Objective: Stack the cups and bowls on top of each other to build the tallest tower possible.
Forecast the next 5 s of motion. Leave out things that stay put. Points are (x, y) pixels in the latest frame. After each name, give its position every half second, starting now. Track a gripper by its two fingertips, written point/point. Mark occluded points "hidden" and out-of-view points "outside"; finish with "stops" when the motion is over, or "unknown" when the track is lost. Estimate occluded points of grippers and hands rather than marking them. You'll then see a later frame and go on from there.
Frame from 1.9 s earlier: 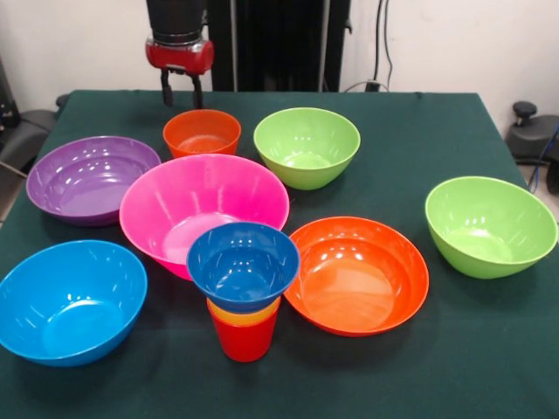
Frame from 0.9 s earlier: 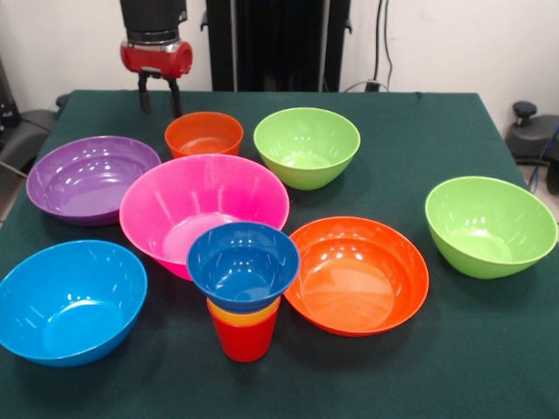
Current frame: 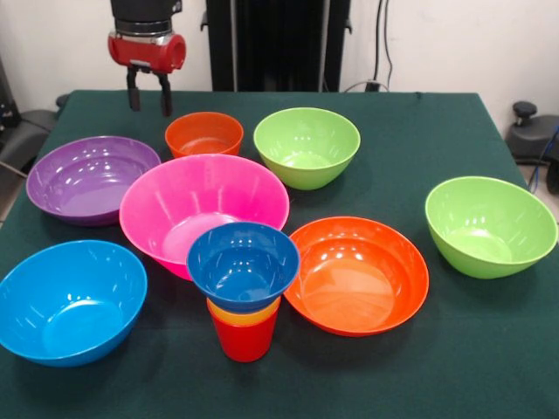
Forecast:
small translucent orange bowl: (204, 140) (204, 140) (204, 140) (204, 140) (200, 139) (192, 136) (184, 134) (179, 134) stops
gripper: (168, 119)/(146, 115) (160, 115)/(138, 110) (187, 120)/(162, 116) (216, 132)/(191, 129) (219, 149)/(196, 146) (209, 148)/(188, 143) (194, 145)/(173, 140) (180, 143)/(158, 138) (178, 143)/(156, 138) (178, 127)/(156, 122) (170, 115)/(150, 109)

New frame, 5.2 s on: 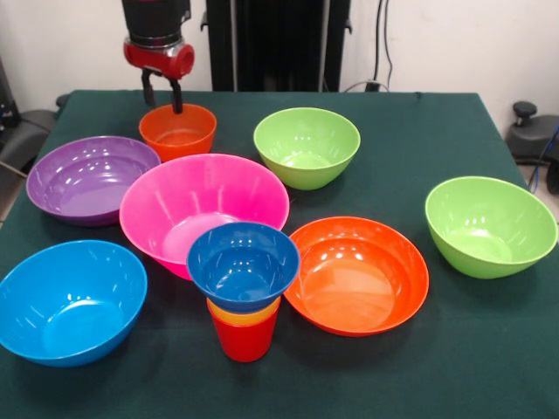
small translucent orange bowl: (178, 134) (192, 100) (193, 100) (192, 100) (190, 103) (187, 121) (190, 130) (192, 130) (194, 130) (197, 129) (180, 123)
gripper: (177, 115)/(157, 109) (194, 126)/(174, 121) (194, 126)/(173, 121) (193, 126)/(173, 121) (192, 124)/(172, 119) (189, 122)/(168, 117) (191, 127)/(171, 122) (191, 128)/(173, 124) (178, 126)/(178, 126) (172, 127)/(172, 127) (151, 115)/(151, 115)

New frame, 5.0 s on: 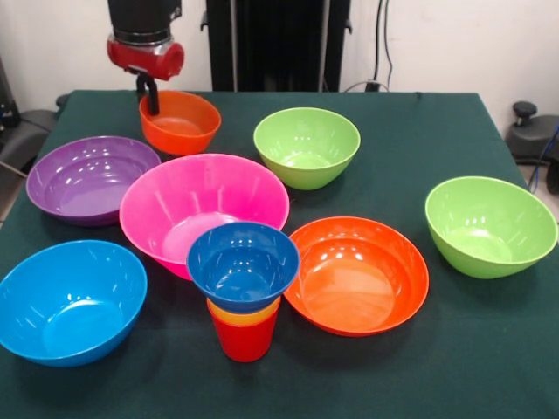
small translucent orange bowl: (180, 123) (172, 108) (189, 102) (198, 96) (194, 106) (191, 129) (226, 180) (252, 229) (245, 245) (235, 245) (238, 245)
gripper: (146, 109)/(146, 109) (151, 100)/(151, 100) (165, 95)/(165, 95) (166, 90)/(166, 90) (145, 96)/(145, 96) (143, 122)/(143, 122) (196, 188)/(196, 188) (213, 238)/(213, 238) (196, 244)/(196, 244) (189, 243)/(189, 243) (194, 243)/(194, 243)

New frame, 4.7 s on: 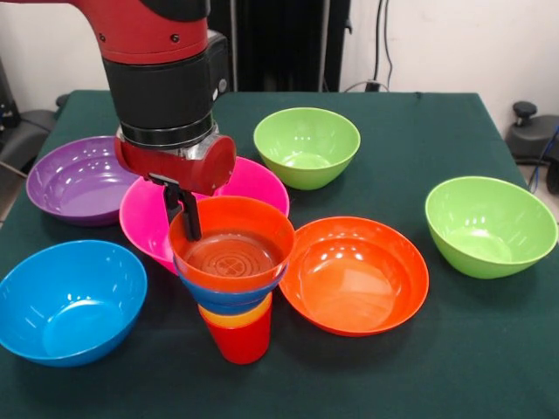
small translucent orange bowl: (231, 244) (242, 246) (243, 250) (241, 251) (242, 251) (243, 249) (240, 243) (231, 238) (229, 239) (231, 242) (237, 247)
gripper: (189, 242)/(189, 242) (196, 243)/(196, 243) (195, 250)/(195, 250) (191, 253)/(191, 253) (194, 252)/(194, 252) (196, 249)/(196, 249) (220, 260)/(188, 246) (216, 258)/(185, 244) (212, 256)/(181, 242) (215, 262)/(184, 248) (223, 271)/(191, 256)

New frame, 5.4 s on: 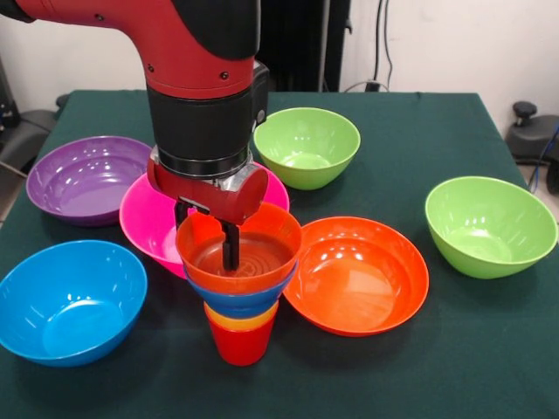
gripper: (227, 271)/(194, 256) (222, 269)/(191, 254) (220, 265)/(189, 249) (223, 260)/(192, 244) (222, 250)/(189, 233) (202, 194)/(167, 176) (189, 146)/(153, 128) (243, 64)/(205, 49) (288, 11)/outside outside outside

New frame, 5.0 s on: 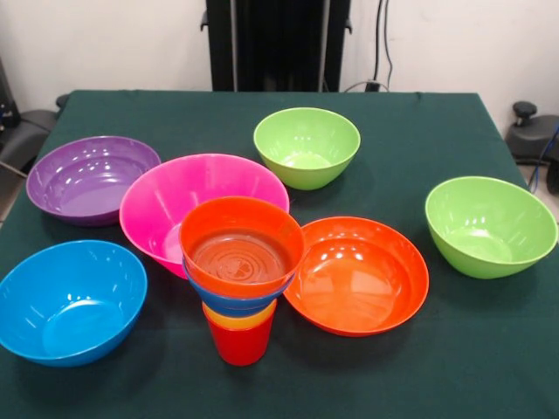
gripper: outside outside (271, 13)/(241, 4) (274, 34)/(245, 25) (269, 45)/(242, 35) (267, 63)/(242, 54) (274, 84)/(249, 74) (274, 100)/(250, 91) (277, 114)/(254, 104) (278, 121)/(256, 112) (276, 123)/(255, 113)

